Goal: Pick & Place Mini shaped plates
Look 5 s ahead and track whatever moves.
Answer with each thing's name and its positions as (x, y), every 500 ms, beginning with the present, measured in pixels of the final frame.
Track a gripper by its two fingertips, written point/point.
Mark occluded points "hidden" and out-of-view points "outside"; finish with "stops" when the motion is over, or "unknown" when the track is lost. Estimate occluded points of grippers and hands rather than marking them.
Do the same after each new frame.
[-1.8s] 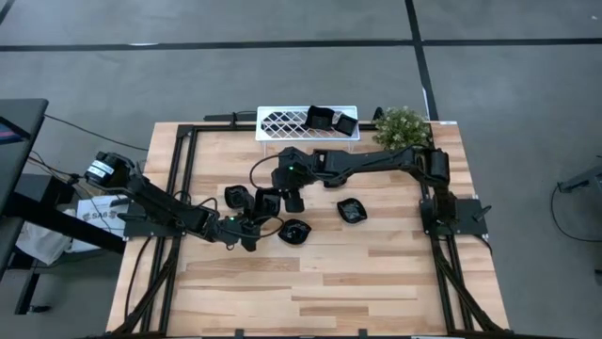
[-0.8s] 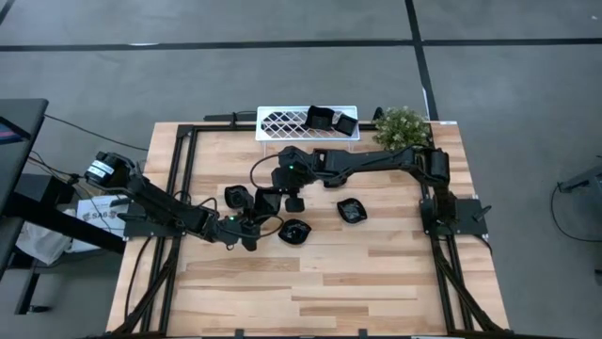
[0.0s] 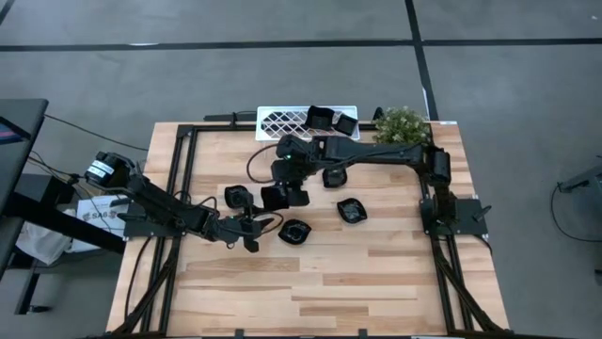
black square mini dish: (275, 198) (285, 176) (296, 145) (309, 127) (319, 113) stops
robot's left gripper: (273, 212)/(273, 219) (273, 212)/(273, 219) (273, 212)/(274, 219) (273, 212)/(274, 219) (273, 212)/(274, 219) (273, 212)/(274, 219) (273, 212)/(274, 219) (272, 209)/(273, 217) (261, 211)/(263, 219) (242, 207)/(243, 214) (243, 208)/(244, 215)
robot's right gripper: (278, 183)/(278, 183) (286, 164)/(286, 164) (300, 131)/(300, 131) (323, 95)/(323, 95) (327, 97)/(327, 97) (324, 102)/(326, 97) (340, 88)/(342, 83) (336, 154)/(337, 150) (341, 195)/(342, 191) (339, 202)/(339, 198) (338, 202)/(338, 198)

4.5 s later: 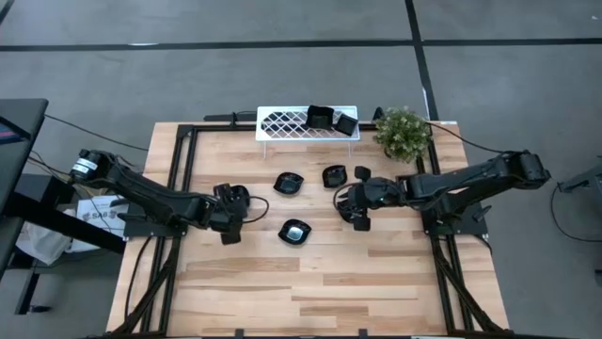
black scalloped mini dish: (237, 197) (237, 197) (237, 197) (237, 197) (239, 198) (245, 199) (254, 191) (260, 172) (266, 153) (267, 125) (285, 123)
robot's left gripper: (242, 207)/(243, 214) (243, 208)/(244, 215) (241, 202)/(243, 209) (242, 206)/(243, 212) (243, 209)/(243, 209) (249, 211)/(249, 211) (257, 208)/(257, 208) (264, 192)/(264, 192) (267, 168)/(267, 168) (268, 142)/(268, 142) (283, 140)/(283, 140)

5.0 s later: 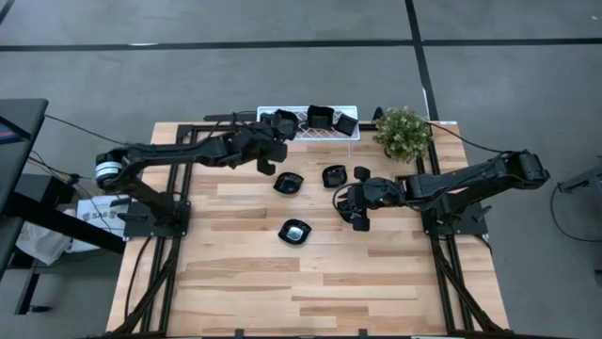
robot's left gripper: (283, 140)/(283, 140) (282, 135)/(282, 135) (283, 136)/(283, 136) (281, 138)/(281, 138) (281, 137)/(281, 138) (280, 132)/(281, 139) (274, 150)/(275, 157) (265, 185)/(265, 193) (266, 183)/(266, 191) stops
robot's right gripper: (338, 202)/(338, 198) (338, 202)/(338, 198) (338, 202)/(338, 198) (338, 202)/(338, 198) (338, 202)/(338, 198) (338, 202)/(338, 198) (341, 205)/(342, 201) (332, 202)/(332, 198) (315, 190)/(315, 186) (319, 195)/(318, 191) (328, 185)/(327, 181)

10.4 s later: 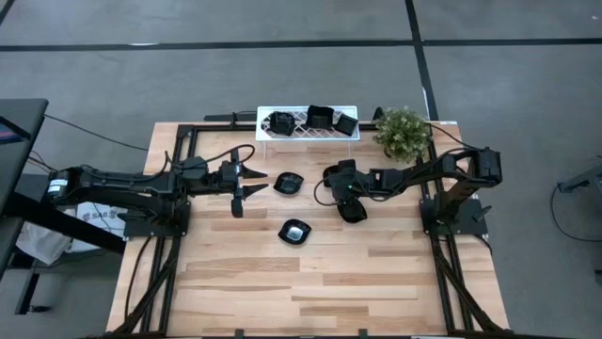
black scalloped mini dish: (336, 176) (325, 188) (314, 201) (307, 211) (304, 218) (306, 217) (305, 220) (304, 223) (303, 225) stops
robot's left gripper: (267, 176)/(267, 184) (267, 175)/(267, 183) (277, 201)/(276, 209) (286, 207)/(285, 213) (289, 209)/(287, 215) (290, 213)/(288, 218) (290, 220)/(288, 225) (291, 224)/(288, 229) (290, 230)/(287, 235) stops
robot's right gripper: (334, 188)/(334, 187) (331, 187)/(331, 187) (317, 206)/(317, 206) (314, 228)/(314, 228) (313, 235)/(313, 235) (314, 229)/(314, 229) (315, 234)/(315, 234) (314, 237)/(314, 237) stops

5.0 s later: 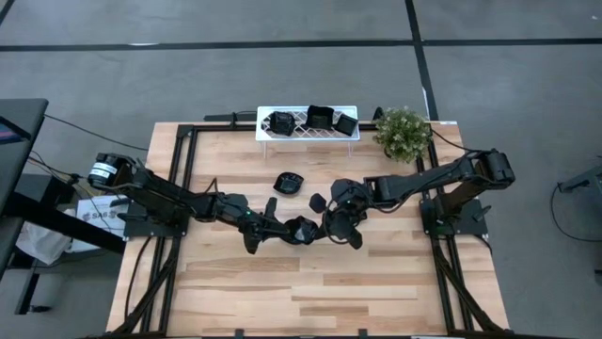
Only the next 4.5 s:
black scalloped mini dish: (304, 230) (304, 229) (303, 228) (302, 226) (301, 225) (294, 202) (277, 159) (274, 122) (275, 122) (273, 115)
robot's left gripper: (289, 233)/(289, 234) (289, 234)/(289, 234) (289, 235)/(289, 236) (289, 235)/(289, 236) (289, 235)/(289, 235) (291, 215)/(291, 215) (275, 178)/(275, 178) (269, 138)/(269, 138) (269, 137)/(269, 137) (268, 131)/(268, 131)
robot's right gripper: (315, 240)/(315, 240) (313, 243)/(310, 241) (308, 243)/(301, 234) (303, 234)/(296, 222) (311, 241)/(304, 230) (326, 231)/(321, 218) (347, 241)/(342, 228) stops

